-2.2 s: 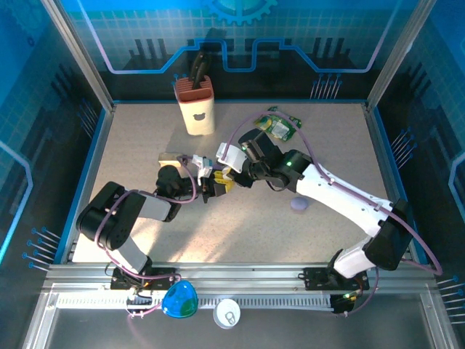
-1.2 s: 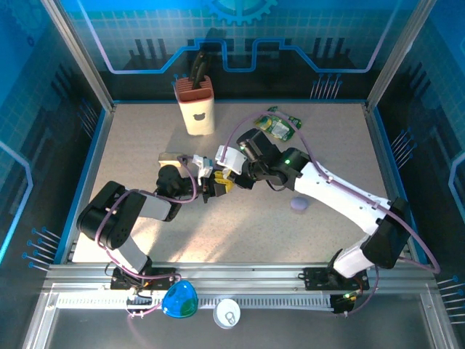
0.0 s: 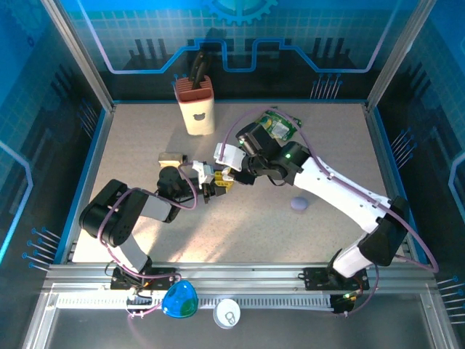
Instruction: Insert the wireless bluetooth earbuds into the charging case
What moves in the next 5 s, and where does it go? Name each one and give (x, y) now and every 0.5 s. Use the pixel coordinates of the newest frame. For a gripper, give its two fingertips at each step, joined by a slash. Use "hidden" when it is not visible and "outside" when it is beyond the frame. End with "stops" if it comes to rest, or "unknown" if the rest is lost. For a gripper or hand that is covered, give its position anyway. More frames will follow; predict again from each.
robot's right gripper: (231, 171)/(232, 167) (229, 177)/(229, 173) (229, 179)/(230, 175) (229, 180)/(229, 176) (228, 182)/(228, 177) (229, 193)/(230, 176) (234, 175)/(238, 165) (232, 179)/(236, 169) (231, 182)/(234, 170) (231, 181)/(235, 167) (233, 180)/(238, 167)

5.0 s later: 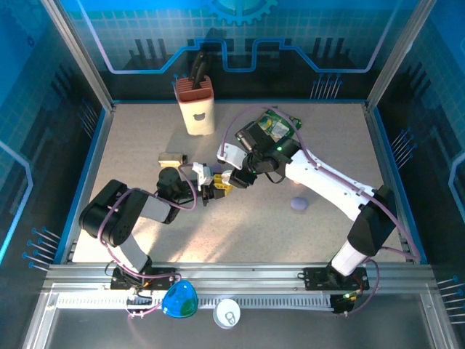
robot's right gripper: (233, 180)/(238, 167) (233, 181)/(238, 168) (232, 182)/(237, 168) (234, 182)/(240, 168) (236, 183)/(242, 170) (233, 184)/(239, 170) (229, 182)/(235, 169) (242, 172)/(250, 161) (260, 154)/(271, 154) (254, 161)/(265, 161) (250, 166)/(261, 165)

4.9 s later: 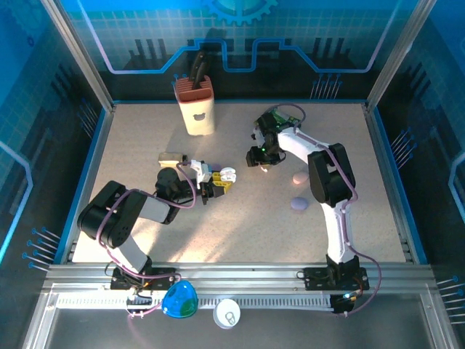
white earbud: (264, 169) (264, 171) (265, 181) (265, 181) (264, 181) (264, 181) (264, 181) hidden hidden (226, 170) (226, 170)
robot's right gripper: (251, 165)/(262, 164) (249, 172)/(260, 170) (249, 183)/(259, 180) (265, 172)/(275, 175) (262, 176)/(270, 179) (261, 177)/(267, 180) (263, 177)/(267, 178) (253, 155)/(257, 153) (237, 165)/(240, 161) (228, 172)/(230, 168) (228, 171)/(230, 167)

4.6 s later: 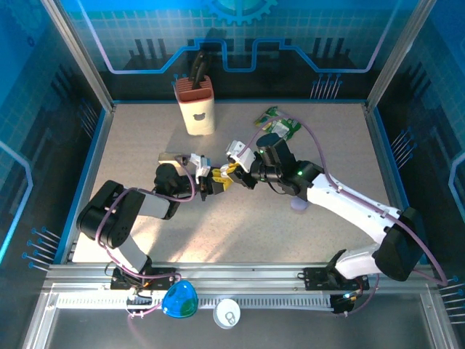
white charging case: (227, 172) (227, 172) (227, 172) (227, 171) (227, 170) (227, 170) (227, 170) (228, 171) (229, 174) (237, 170) (246, 165)
robot's right gripper: (228, 172)/(230, 167) (228, 171)/(230, 167) (227, 173)/(229, 168) (226, 181)/(230, 171) (229, 173)/(240, 156) (227, 174)/(239, 158) (234, 171)/(247, 156) (233, 164)/(242, 155) (229, 172)/(233, 168) (231, 178)/(235, 169) (231, 178)/(233, 174)

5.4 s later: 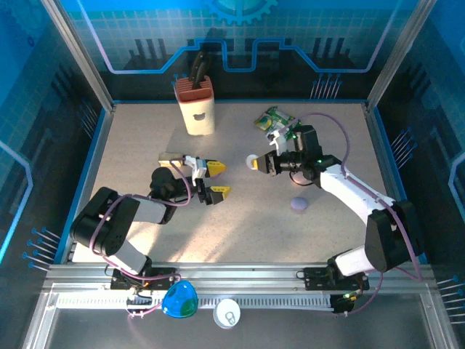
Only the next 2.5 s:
white charging case: (253, 162) (258, 176) (264, 180) stops
robot's left gripper: (226, 168)/(231, 187) (230, 172)/(237, 193) (229, 177)/(238, 199) (192, 155)/(213, 169) (154, 162)/(179, 164) (152, 161)/(176, 162)
robot's right gripper: (254, 163)/(256, 162) (260, 177)/(262, 177) (262, 175)/(271, 177) (290, 154)/(314, 153) (300, 165)/(324, 162) (301, 164)/(325, 161)

